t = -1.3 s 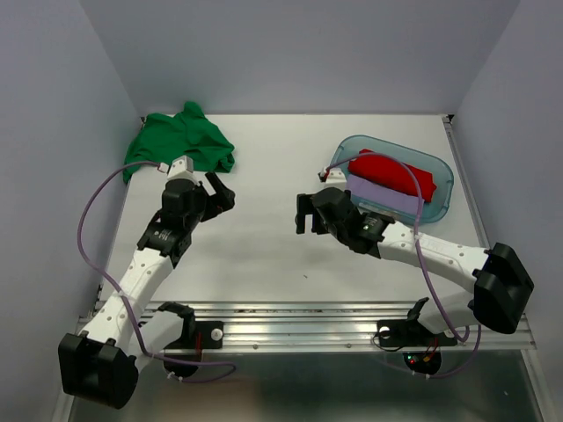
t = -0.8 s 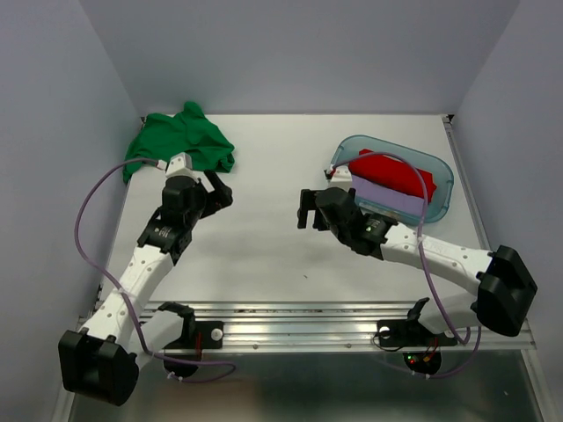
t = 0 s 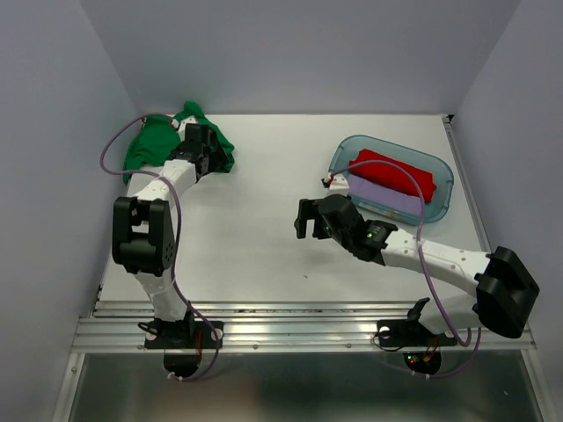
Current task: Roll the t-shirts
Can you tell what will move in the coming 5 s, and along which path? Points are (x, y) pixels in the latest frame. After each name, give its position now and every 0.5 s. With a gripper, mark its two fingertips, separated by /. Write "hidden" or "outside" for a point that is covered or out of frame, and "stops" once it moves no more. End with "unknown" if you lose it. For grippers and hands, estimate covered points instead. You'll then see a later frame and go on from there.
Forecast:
green t-shirt: (179, 143) (192, 156) (205, 168) (218, 181) (235, 197) (254, 212) (262, 217) stops
clear blue plastic bin: (391, 179) (391, 179) (391, 179) (391, 179) (391, 179) (391, 180) (393, 183) (396, 190) (387, 199) (399, 197) (412, 195)
rolled red t-shirt: (393, 174) (393, 174) (393, 174) (393, 174) (393, 174) (393, 175) (394, 177) (396, 183) (396, 189) (408, 190) (420, 191)
rolled lavender t-shirt: (384, 194) (384, 194) (384, 194) (384, 194) (384, 194) (383, 195) (382, 197) (378, 203) (372, 206) (380, 204) (390, 202)
robot's left gripper: (199, 172)/(222, 161) (220, 156)/(223, 155) (226, 159)/(226, 159) (273, 197)/(273, 197) (293, 220)/(293, 220) (286, 231)/(308, 232) (303, 190)/(325, 187) (317, 194)/(337, 190) (303, 179)/(322, 174) (252, 156)/(272, 149) (216, 170)/(237, 161)
robot's right gripper: (296, 221)/(324, 218) (301, 228)/(330, 226) (304, 228)/(332, 228) (319, 204)/(348, 207) (341, 185)/(370, 191) (360, 182)/(388, 190) (393, 190)/(419, 203) (387, 214)/(412, 229) (371, 226)/(394, 239) (300, 206)/(327, 204) (310, 187)/(336, 186)

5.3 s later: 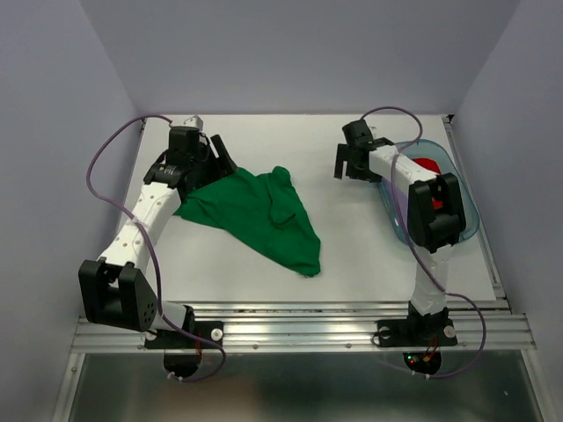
green t-shirt: (262, 217) (262, 217) (262, 216) (259, 212) (257, 204) (271, 208) (274, 208) (275, 207) (243, 164) (243, 177) (277, 182)
robot's left gripper: (217, 176)/(237, 167) (215, 192)/(235, 183) (196, 205)/(212, 193) (216, 207)/(216, 207) (201, 156)/(201, 156) (198, 176)/(208, 169) (204, 215)/(221, 203) (220, 196)/(220, 196) (151, 87)/(151, 87) (147, 94)/(147, 94) (194, 123)/(207, 116)
robot's right gripper: (344, 178)/(370, 180) (320, 191)/(347, 192) (294, 231)/(313, 228) (303, 217)/(303, 217) (318, 176)/(318, 176) (332, 173)/(332, 173) (330, 179)/(330, 179) (331, 181)/(331, 181) (341, 167)/(341, 167) (357, 156)/(357, 156) (352, 165)/(352, 165)

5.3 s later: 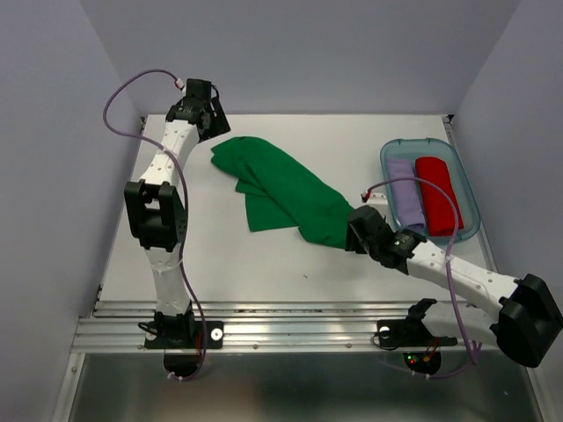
green t-shirt: (287, 193) (287, 193) (287, 193) (287, 193) (277, 193) (273, 194) stops
robot's left gripper: (202, 141)/(224, 133) (218, 191)/(234, 186) (229, 196)/(244, 188) (239, 187)/(239, 187) (228, 154)/(228, 154) (221, 203)/(221, 203) (222, 202)/(222, 202) (223, 202)/(223, 202) (225, 143)/(225, 143) (221, 139)/(221, 139) (220, 159)/(220, 159)
robot's right gripper: (348, 237)/(364, 238) (334, 225)/(349, 227) (333, 223)/(349, 224) (333, 224)/(349, 226) (333, 223)/(350, 225) (313, 218)/(328, 216) (318, 206)/(331, 204) (323, 208)/(323, 208) (339, 133)/(339, 133) (333, 143)/(343, 144) (323, 200)/(332, 201)

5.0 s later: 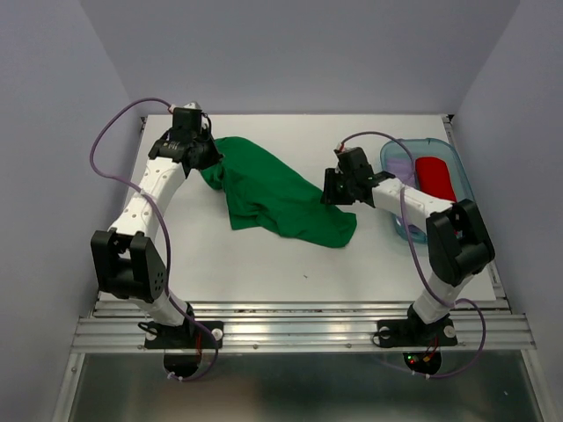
green t-shirt: (272, 193) (272, 193) (272, 193) (275, 184) (282, 175) (294, 170) (290, 190) (287, 212) (284, 230) (278, 230) (278, 229)
robot's left gripper: (220, 159)/(220, 159) (221, 161)/(221, 161) (222, 161)/(222, 161) (219, 160)/(219, 160) (212, 135)/(212, 135) (169, 79)/(169, 79) (111, 78)/(111, 78) (154, 113)/(154, 113) (180, 157)/(191, 150) (180, 167)/(201, 155) (211, 213)/(227, 204)
robot's right gripper: (320, 201)/(329, 201) (316, 207)/(327, 207) (318, 209)/(321, 209) (323, 169)/(323, 169) (336, 115)/(336, 115) (418, 75)/(418, 75) (504, 65)/(504, 65) (429, 50)/(429, 50) (324, 121)/(341, 118) (320, 144)/(339, 143) (315, 185)/(328, 185)

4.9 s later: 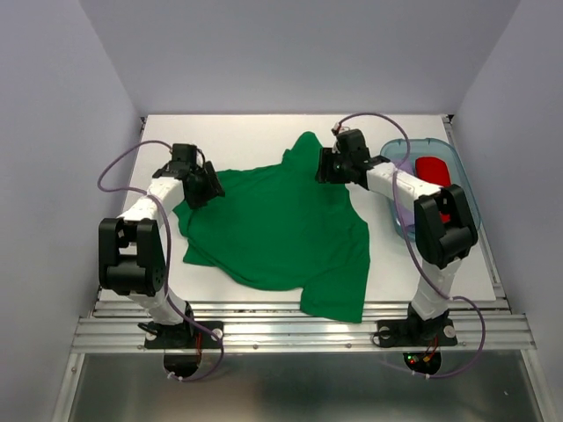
green t-shirt: (278, 230) (280, 225) (275, 209) (273, 203) (273, 203) (273, 203) (273, 203) (273, 203) (272, 202) (272, 175) (276, 139)
robot's left gripper: (207, 202)/(223, 194) (215, 196)/(231, 188) (217, 157)/(235, 150) (163, 195)/(179, 184) (172, 231)/(188, 218) (180, 213)/(180, 213) (177, 205)/(177, 205) (180, 208)/(180, 208) (181, 208)/(181, 208) (180, 203)/(180, 203) (146, 112)/(146, 112)
robot's right gripper: (315, 179)/(328, 179) (317, 181)/(330, 182) (310, 162)/(328, 163) (308, 162)/(329, 164) (315, 183)/(337, 185) (324, 205)/(346, 208) (330, 265)/(351, 273) (316, 286)/(333, 293) (313, 282)/(319, 285) (321, 245)/(321, 245) (386, 100)/(386, 100)

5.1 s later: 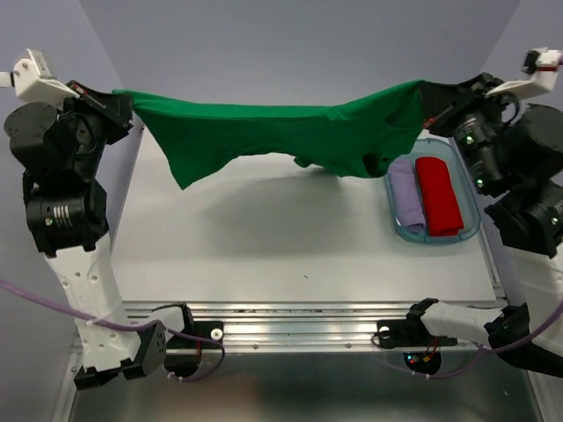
green t-shirt: (281, 131) (301, 181) (267, 242) (270, 230) (273, 220) (273, 214) (273, 216) (271, 221) (270, 224) stops
robot's left gripper: (129, 93)/(129, 93) (85, 117)/(85, 117) (122, 143)/(122, 143) (167, 156)/(167, 156) (184, 133)/(184, 133) (192, 131)/(192, 131) (190, 135)/(190, 135) (189, 149)/(189, 149) (186, 154)/(186, 154) (183, 166)/(183, 166) (180, 174)/(180, 174)
robot's right gripper: (427, 78)/(427, 78) (534, 68)/(534, 68) (439, 100)/(439, 100) (358, 134)/(358, 134) (357, 145)/(357, 145) (355, 144)/(355, 144) (358, 167)/(358, 167) (348, 201)/(348, 201) (339, 218)/(339, 218) stops

